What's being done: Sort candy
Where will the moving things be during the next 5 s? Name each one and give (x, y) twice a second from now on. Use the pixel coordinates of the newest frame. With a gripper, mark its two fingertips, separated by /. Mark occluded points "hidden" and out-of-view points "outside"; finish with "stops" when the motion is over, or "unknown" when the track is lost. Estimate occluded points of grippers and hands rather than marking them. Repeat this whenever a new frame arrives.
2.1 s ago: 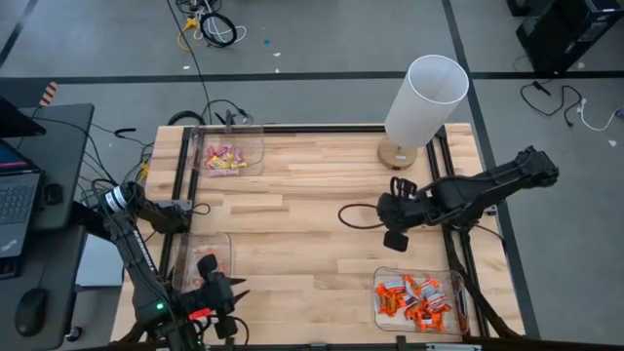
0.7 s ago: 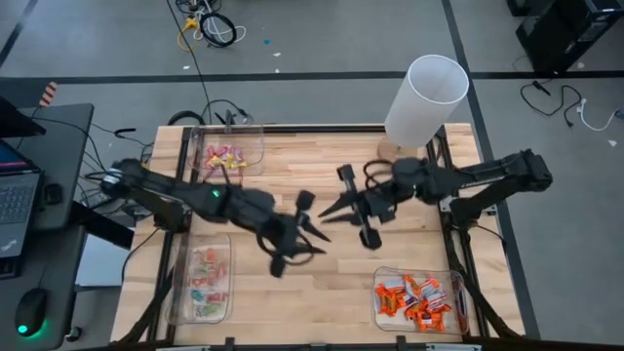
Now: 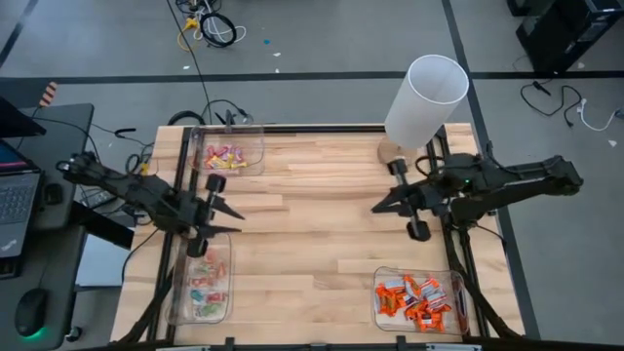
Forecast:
clear tray of multicolored candies: (202, 279) (202, 279) (202, 279) (202, 279) (202, 279) (202, 279) (202, 279) (202, 278) (205, 276) (219, 270) (228, 262)
robot's left gripper: (247, 220)/(243, 231) (236, 220)/(233, 231) (237, 220)/(235, 230) (235, 217)/(232, 227) (266, 230)/(265, 233) (260, 243)/(259, 246) (232, 264)/(233, 264) (227, 251)/(227, 251) (236, 245)/(236, 245) (253, 236)/(253, 236) (267, 224)/(267, 224)
robot's right gripper: (371, 212)/(370, 212) (393, 213)/(393, 213) (407, 210)/(407, 210) (414, 210)/(414, 210) (381, 204)/(381, 204) (362, 224)/(362, 224) (371, 252)/(371, 252) (369, 253)/(369, 253) (367, 252)/(367, 252) (365, 252)/(365, 252) (363, 249)/(363, 249)

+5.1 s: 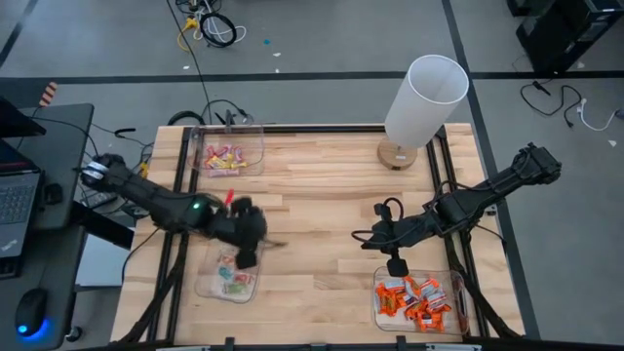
clear tray of multicolored candies: (229, 260) (236, 257) (237, 256) (242, 238) (243, 229) (243, 224) stops
robot's left gripper: (265, 234)/(265, 234) (223, 302)/(223, 302) (222, 309)/(222, 309) (240, 281)/(240, 281) (247, 262)/(247, 262) (252, 262)/(252, 262) (261, 192)/(261, 192) (268, 152)/(268, 152) (259, 136)/(259, 136) stops
robot's right gripper: (363, 249)/(363, 249) (361, 249)/(361, 249) (360, 250)/(360, 250) (359, 250)/(359, 250) (359, 249)/(359, 249) (353, 232)/(353, 232) stops

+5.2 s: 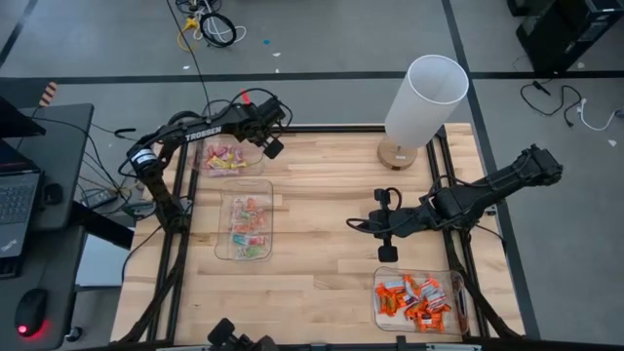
clear tray of pink and yellow candies: (227, 151) (228, 152) (230, 152) (234, 153) (238, 155) (241, 156) (248, 158) (256, 161) (258, 162) (261, 162) (264, 161)
robot's left gripper: (261, 136)/(261, 136) (262, 138)/(262, 138) (265, 140)/(265, 140) (264, 137)/(264, 137) (265, 141)/(265, 141) (274, 155)/(274, 155) (282, 166)/(282, 166) (290, 172)/(290, 172) (298, 154)/(298, 154) (298, 163)/(298, 163) (301, 173)/(301, 173)

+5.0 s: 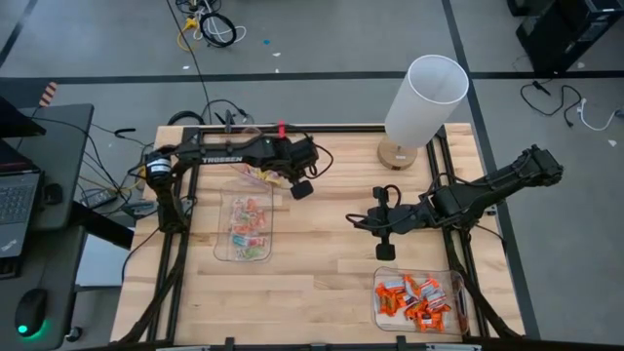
clear tray of pink and yellow candies: (264, 161) (276, 160) (288, 161) (288, 161) (289, 161) (293, 165) (297, 175) (300, 188) (302, 199) (302, 210) (302, 213)
robot's left gripper: (301, 173)/(301, 173) (305, 186)/(305, 186) (305, 190)/(305, 190) (303, 176)/(303, 176) (302, 183)/(302, 183) (304, 194)/(304, 194) (306, 208)/(306, 208) (306, 224)/(306, 224) (305, 234)/(305, 234) (302, 247)/(302, 247) (294, 251)/(294, 251)

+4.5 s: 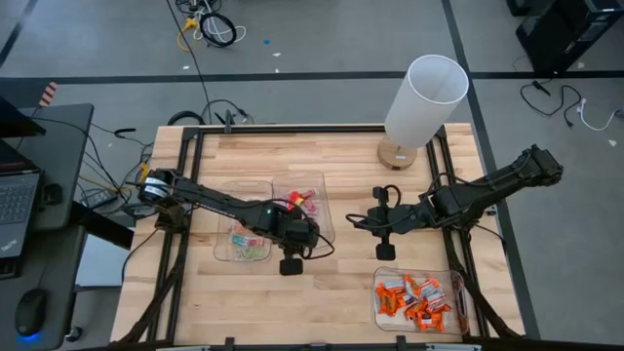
clear tray of orange candies: (420, 301) (420, 301) (420, 301) (420, 301) (420, 301) (420, 301) (419, 300) (417, 298) (407, 288) (386, 263) (379, 243)
robot's left gripper: (302, 247)/(302, 247) (294, 251)/(294, 251) (292, 256)/(292, 256) (284, 255)/(284, 255) (296, 248)/(296, 248) (305, 248)/(305, 248) (297, 253)/(297, 253) (284, 257)/(284, 257) (265, 260)/(265, 260) (254, 267)/(254, 267) (252, 270)/(252, 270)
robot's right gripper: (355, 227)/(355, 227) (355, 227)/(355, 227) (355, 227)/(355, 227) (355, 227)/(355, 227) (351, 231)/(351, 231) (355, 247)/(355, 247) (384, 283)/(384, 283) (380, 280)/(380, 280) (368, 260)/(368, 260) (358, 228)/(358, 228) (360, 203)/(360, 203)

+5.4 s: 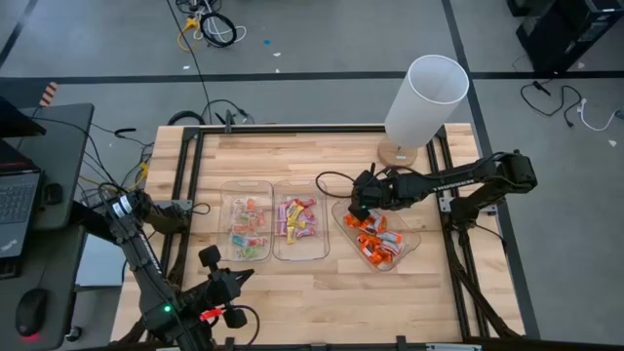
clear tray of orange candies: (376, 227) (376, 227) (376, 227) (376, 227) (373, 221) (369, 214) (369, 213) (369, 213) (367, 213) (361, 213) (358, 214)
robot's right gripper: (365, 189)/(365, 189) (366, 212)/(366, 212) (391, 271)/(391, 271) (397, 274)/(397, 274) (390, 266)/(390, 266) (376, 256)/(376, 256) (395, 243)/(395, 243) (421, 224)/(421, 224) (412, 226)/(412, 226) (401, 234)/(401, 234) (394, 240)/(394, 240)

